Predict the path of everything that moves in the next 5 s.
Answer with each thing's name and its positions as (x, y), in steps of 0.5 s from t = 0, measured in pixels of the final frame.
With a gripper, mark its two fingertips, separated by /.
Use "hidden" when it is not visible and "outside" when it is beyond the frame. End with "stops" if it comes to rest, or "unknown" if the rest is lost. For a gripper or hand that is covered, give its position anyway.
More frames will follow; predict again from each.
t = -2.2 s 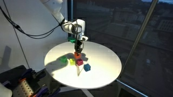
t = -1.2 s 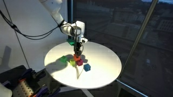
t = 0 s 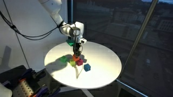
gripper: (77, 58)/(75, 56) (77, 58)/(76, 56) (78, 59)/(76, 57) (78, 59)/(76, 57) (78, 59)/(76, 57) (77, 59)/(76, 57) (77, 59)/(75, 57) (78, 59)/(75, 55) (80, 57)/(76, 53) (82, 56)/(79, 52) (84, 57)/(81, 53)

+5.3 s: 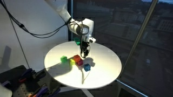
blue cube: (87, 67) (87, 67) (87, 67) (87, 67) (87, 67) (87, 67) (87, 67) (87, 67) (88, 67) (88, 64) (87, 60)
gripper: (84, 58)/(81, 54) (86, 61)/(84, 56) (88, 63)/(86, 58) (89, 65)/(86, 60) (89, 67)/(87, 62) (90, 68)/(87, 63) (89, 69)/(87, 64) (88, 69)/(87, 65) (88, 68)/(87, 65) (89, 64)/(87, 61) (89, 60)/(87, 57)

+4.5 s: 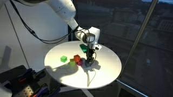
blue cube: (88, 63) (87, 60) (86, 57) (85, 56) (82, 54) (77, 53) (73, 53) (72, 52) (72, 52) (71, 52) (68, 51)
gripper: (89, 64)/(87, 61) (89, 60)/(87, 57) (87, 58)/(85, 55) (86, 56)/(84, 54) (84, 54)/(80, 52) (79, 53)/(75, 51) (75, 53)/(72, 51) (74, 53)/(70, 51) (74, 53)/(70, 51) (73, 52)/(69, 51) (70, 51)/(66, 50)

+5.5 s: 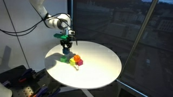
blue cube: (66, 51) (64, 50) (62, 49) (59, 48) (57, 49) (57, 51) (58, 53) (59, 54) (60, 55) (61, 55) (62, 55)
gripper: (68, 51)/(64, 50) (66, 50)/(62, 49) (64, 49)/(60, 48) (61, 48)/(57, 47) (60, 49)/(56, 48) (60, 51)/(56, 50) (60, 53)/(56, 52) (61, 54)/(57, 53) (62, 55)/(58, 54) (63, 55)/(59, 54) (64, 55)/(60, 54)

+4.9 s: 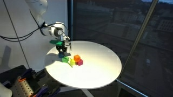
blue cube: (62, 55) (62, 55) (63, 55) (63, 55) (61, 54) (61, 52) (63, 52) (65, 53) (68, 55) (68, 55) (69, 56)
gripper: (64, 55)/(60, 54) (64, 55)/(61, 54) (65, 55)/(61, 54) (65, 55)/(61, 54) (63, 54)/(60, 53) (63, 52)/(59, 51) (65, 51)/(61, 50) (67, 52)/(63, 51) (70, 54)/(66, 53) (71, 56)/(67, 54) (71, 56)/(68, 55)

